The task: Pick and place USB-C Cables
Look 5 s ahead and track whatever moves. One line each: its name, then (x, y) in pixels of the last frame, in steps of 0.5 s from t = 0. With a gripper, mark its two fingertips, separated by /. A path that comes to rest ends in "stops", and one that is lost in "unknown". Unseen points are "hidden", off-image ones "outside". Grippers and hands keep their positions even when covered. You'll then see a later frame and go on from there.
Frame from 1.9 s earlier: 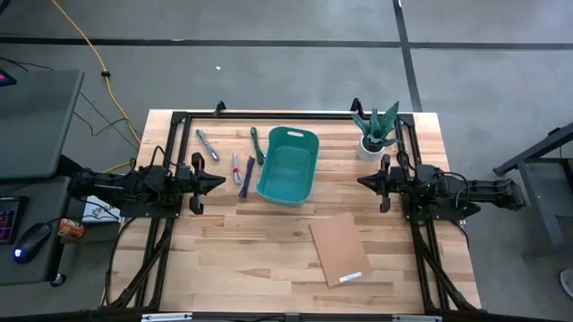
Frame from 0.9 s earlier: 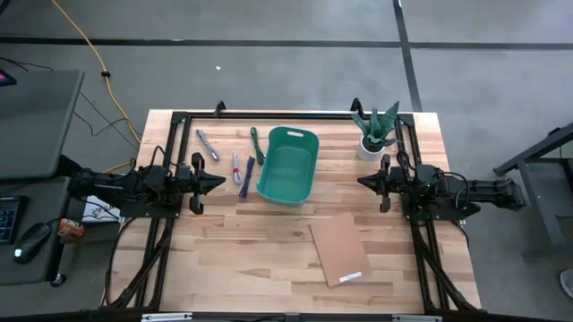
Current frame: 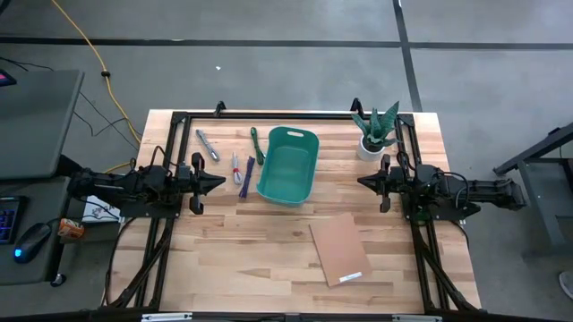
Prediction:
robot's left gripper: (225, 180)/(225, 180) (225, 180)/(225, 180) (225, 180)/(225, 180) (225, 180)/(225, 180) (225, 180)/(225, 180) (225, 180)/(225, 180) (225, 180)/(225, 180) (225, 180)/(225, 180) (225, 180)/(225, 180) (225, 180)/(225, 180) (220, 154)/(221, 157)
robot's right gripper: (357, 180)/(357, 180) (357, 179)/(357, 179) (379, 154)/(379, 154) (376, 141)/(376, 141) (367, 148)/(367, 148) (363, 155)/(363, 153) (356, 165)/(359, 158) (357, 162)/(360, 155) (357, 165)/(359, 156) (357, 168)/(359, 158) (363, 157)/(367, 147)

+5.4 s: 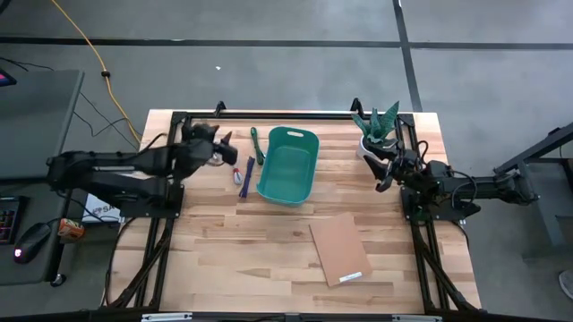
gray bundled USB-C cable: (208, 145) (208, 145) (208, 145) (208, 145) (207, 143) (212, 127) (232, 117) (242, 133) (254, 148) (274, 153) (286, 154)
robot's left gripper: (220, 126)/(231, 132) (207, 148)/(220, 148) (205, 151)/(217, 148) (205, 150)/(216, 145) (206, 147)/(207, 147) (210, 133)/(211, 133) (229, 118)/(229, 118) (239, 142)/(239, 142) (242, 155)/(242, 155) (273, 161)/(273, 161) (280, 162)/(280, 162)
robot's right gripper: (363, 155)/(367, 146) (359, 158)/(362, 151) (358, 159)/(362, 152) (358, 158)/(362, 152) (359, 158)/(362, 152) (359, 157)/(363, 152) (359, 157)/(363, 151) (360, 157)/(363, 151) (359, 159)/(361, 152) (338, 166)/(339, 158) (294, 165)/(296, 155)

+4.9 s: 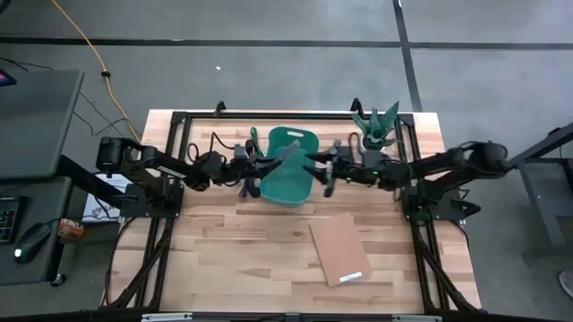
gray bundled USB-C cable: (286, 154) (286, 157) (286, 157) (294, 157) (313, 156) (320, 159) (302, 161) hidden hidden hidden (289, 171)
robot's left gripper: (281, 161)/(281, 161) (280, 165)/(280, 165) (280, 164)/(280, 165) (280, 161)/(281, 168) (252, 155)/(252, 169) (245, 160)/(244, 174) (242, 156)/(241, 170) (241, 151)/(241, 165) stops
robot's right gripper: (301, 166)/(303, 156) (276, 164)/(278, 153) (277, 159)/(278, 155) (282, 154)/(282, 154) (311, 153)/(311, 153) (322, 154)/(322, 154) (287, 166)/(287, 166) (283, 172)/(283, 172) (287, 173)/(287, 173) (287, 174)/(286, 172) (290, 172)/(288, 161)

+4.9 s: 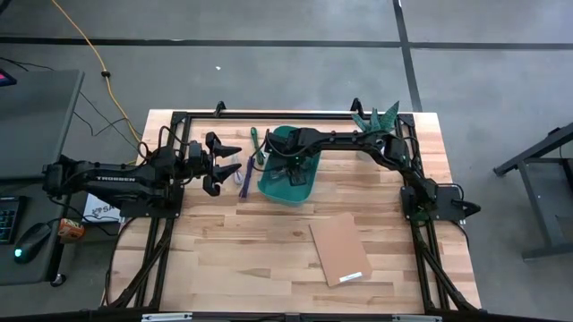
white USB-C cable with red tie: (236, 170) (236, 170) (236, 170) (236, 170) (236, 170) hidden hidden hidden hidden (255, 138) (276, 150)
robot's left gripper: (241, 150)/(241, 164) (241, 150)/(242, 164) (243, 152)/(244, 166) (243, 152)/(245, 165) (239, 145)/(246, 154) (235, 160)/(245, 166) (231, 165)/(240, 168) (231, 166)/(238, 168) (233, 150)/(234, 150) (259, 137)/(259, 138) (280, 151)/(280, 151)
robot's right gripper: (290, 172)/(288, 162) (294, 166)/(292, 154) (308, 167)/(308, 154) (319, 167)/(320, 153) (319, 161)/(321, 147) (319, 157)/(322, 144) (319, 157)/(322, 144) (319, 157)/(322, 143) (319, 156)/(323, 142) (319, 158)/(322, 144) (313, 158)/(315, 145)

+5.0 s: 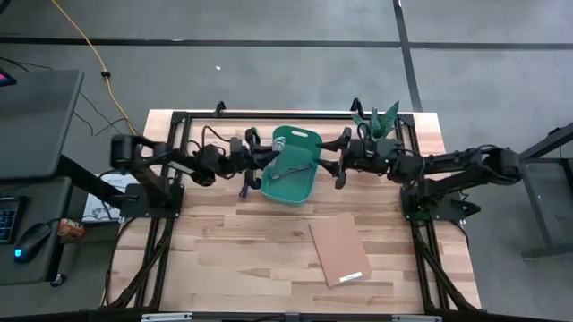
white USB-C cable with red tie: (276, 150) (284, 153) (293, 155) (301, 156) (304, 154) (308, 152) (309, 152) (308, 151) (306, 152) (304, 154) hidden
robot's left gripper: (280, 151)/(280, 151) (294, 153)/(294, 154) (299, 155)/(299, 155) (304, 159)/(304, 159) (302, 152)/(302, 157) (277, 135)/(278, 149) (249, 141)/(250, 154) stops
robot's right gripper: (313, 158)/(315, 145) (298, 154)/(300, 140) (295, 151)/(298, 136) (296, 152)/(297, 141) (299, 149)/(299, 148) (305, 147)/(305, 146) (305, 147)/(305, 147) (305, 145)/(305, 145) (303, 146)/(303, 145) (302, 149)/(302, 148) (283, 152)/(283, 151)

